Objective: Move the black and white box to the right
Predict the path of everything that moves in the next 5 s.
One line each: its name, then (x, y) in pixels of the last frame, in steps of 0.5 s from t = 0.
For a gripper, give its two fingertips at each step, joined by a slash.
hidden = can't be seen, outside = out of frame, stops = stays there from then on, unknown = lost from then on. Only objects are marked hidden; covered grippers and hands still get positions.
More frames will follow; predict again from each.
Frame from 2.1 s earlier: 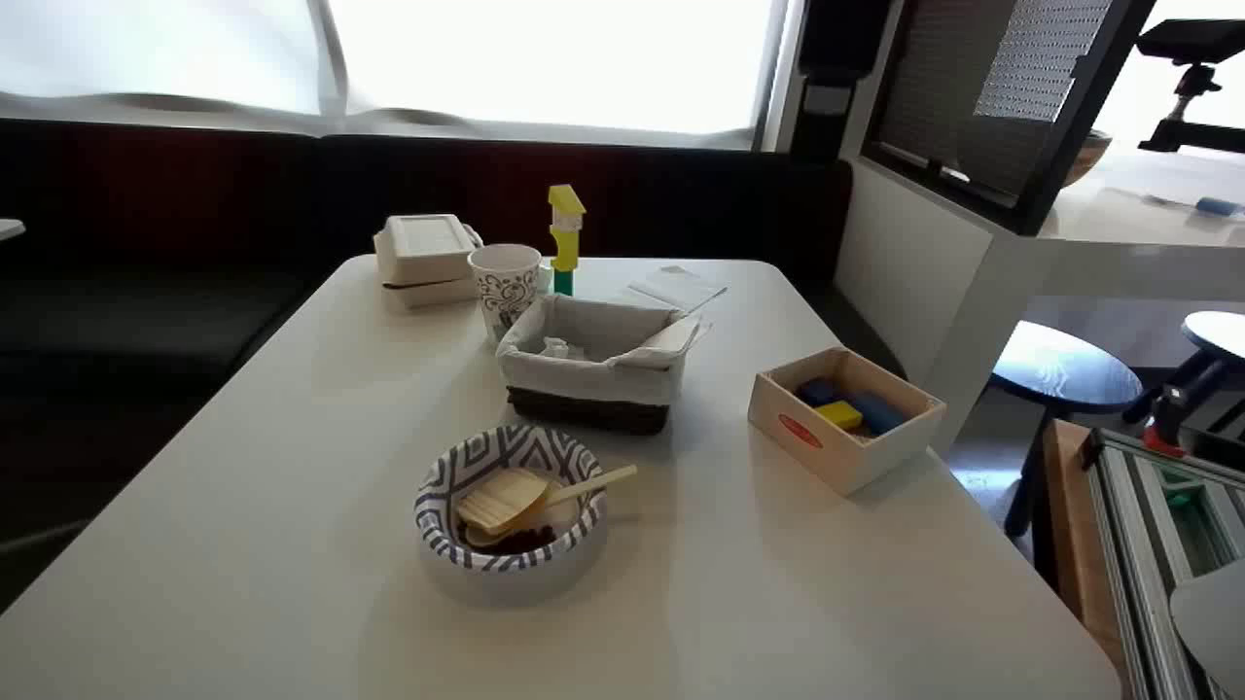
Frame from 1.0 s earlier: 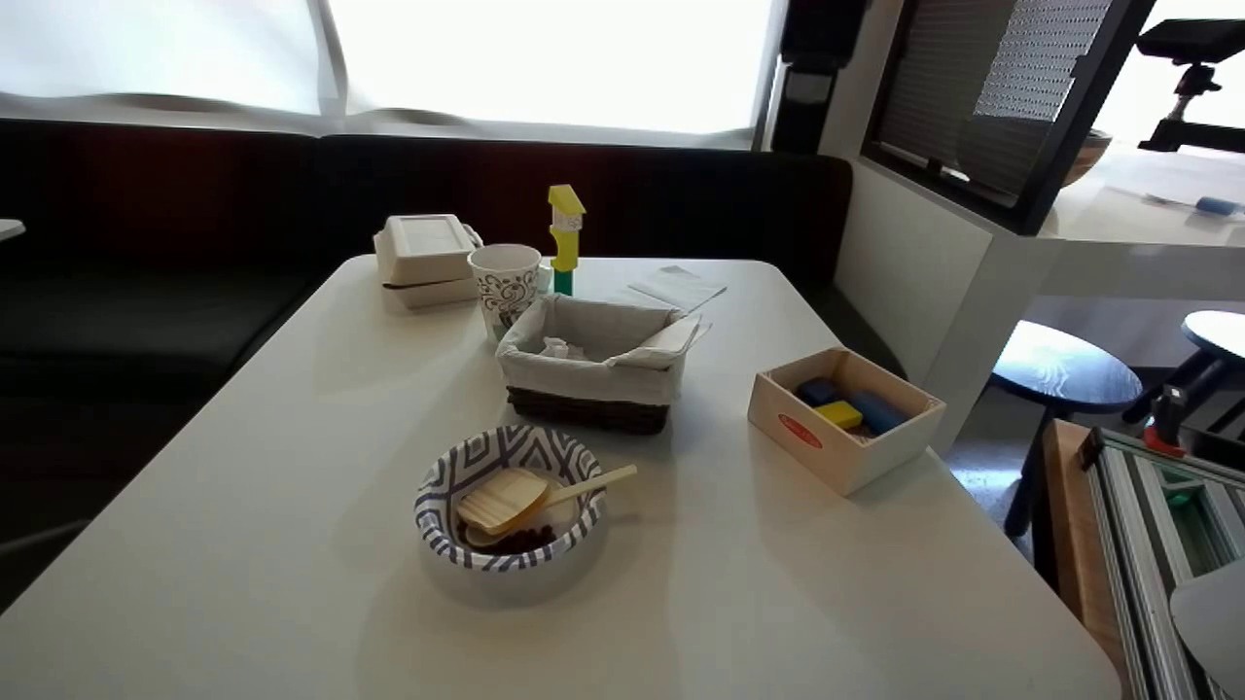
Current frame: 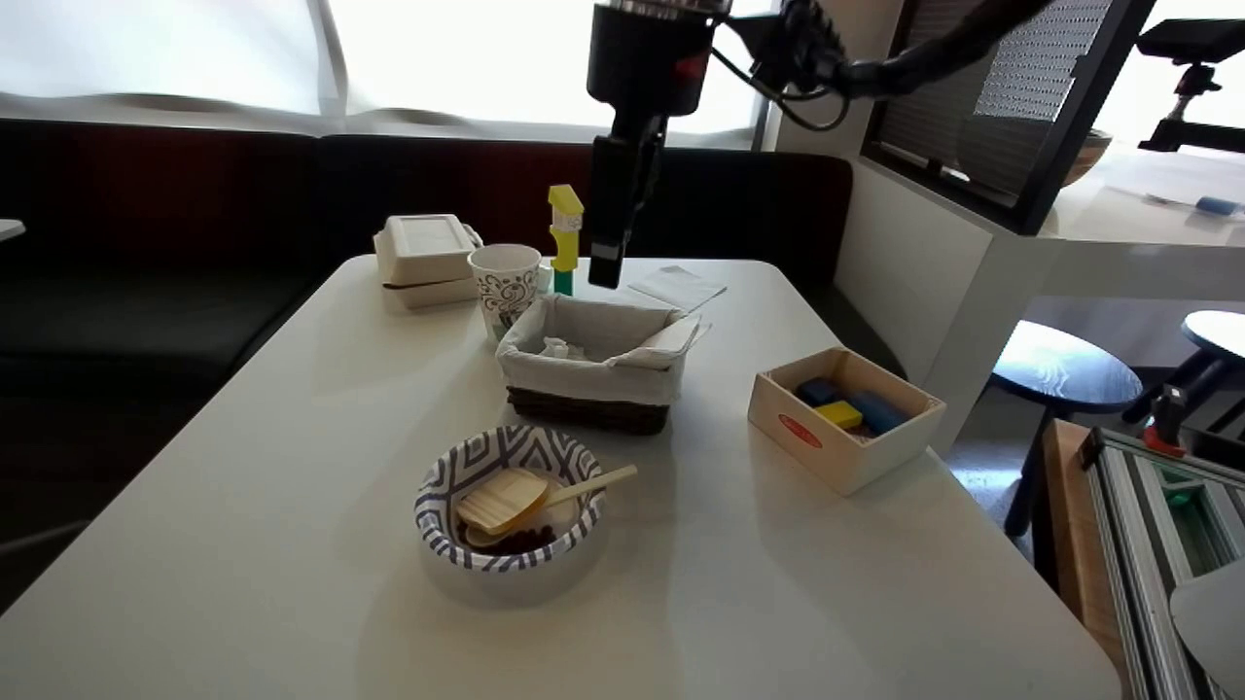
black basket with white liner: (597, 364) (597, 364) (597, 364) (597, 364) (597, 364) (597, 364) (593, 367) (599, 342) (636, 301) (656, 289) (714, 245)
gripper: (627, 236)/(606, 282) (576, 272)/(549, 317) (562, 291)/(534, 335) (566, 301)/(538, 347) (567, 331)/(544, 373) (549, 365)/(541, 381) (545, 371)/(541, 379) (519, 351)/(513, 359) (570, 299)/(564, 307) (586, 275)/(580, 282) (675, 195)/(668, 198)

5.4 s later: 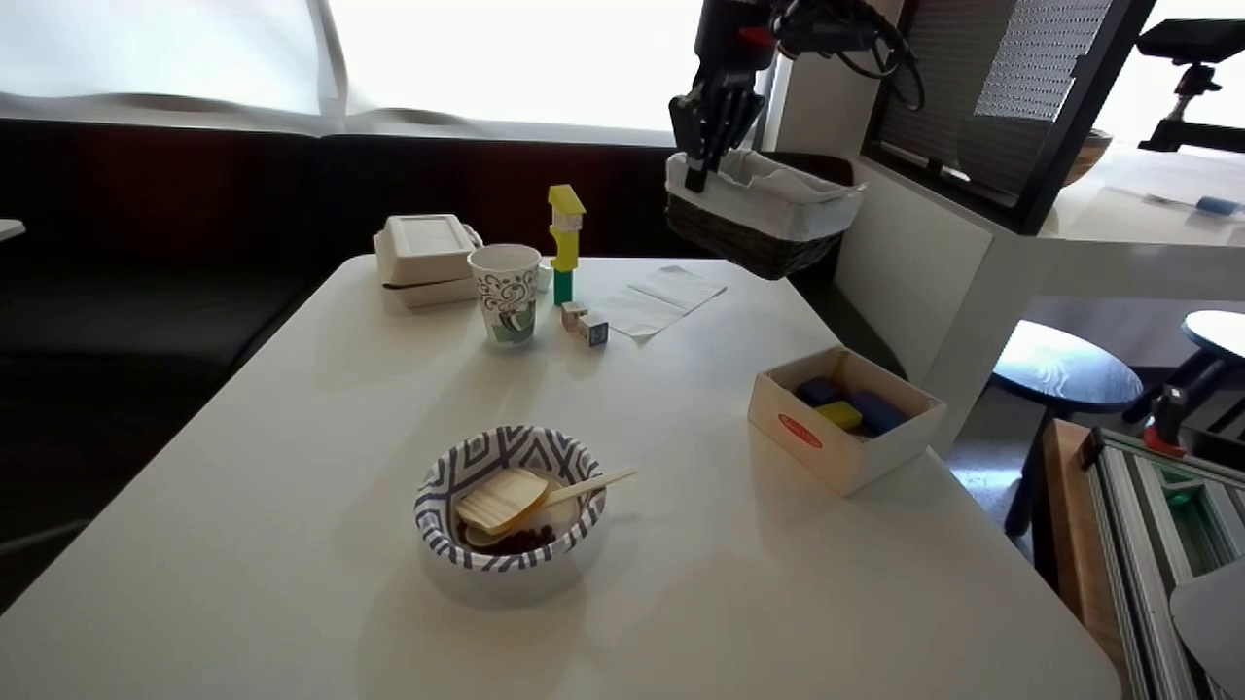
black basket with white liner: (761, 210) (756, 195) (758, 196) (762, 201) (766, 206) (763, 209) (759, 217) (759, 228) (759, 241) (762, 248) (763, 254)
gripper: (702, 188)/(694, 190) (695, 169)/(687, 170) (709, 143)/(700, 142) (721, 162)/(712, 161) (719, 176)/(711, 175) (718, 175)/(709, 174) (714, 188)/(705, 187) (716, 203)/(708, 203) (719, 219)/(711, 219) (719, 227)/(711, 227) (721, 232)/(713, 233)

